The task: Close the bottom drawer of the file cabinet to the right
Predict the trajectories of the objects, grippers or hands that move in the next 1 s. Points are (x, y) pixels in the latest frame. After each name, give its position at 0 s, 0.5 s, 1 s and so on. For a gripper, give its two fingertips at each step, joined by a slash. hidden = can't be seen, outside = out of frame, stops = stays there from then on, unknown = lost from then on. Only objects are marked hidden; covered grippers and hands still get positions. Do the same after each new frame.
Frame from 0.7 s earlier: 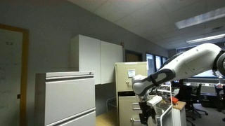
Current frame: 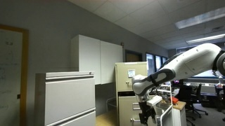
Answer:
gripper: (155, 123)/outside (155, 123)/outside (146, 120)/outside

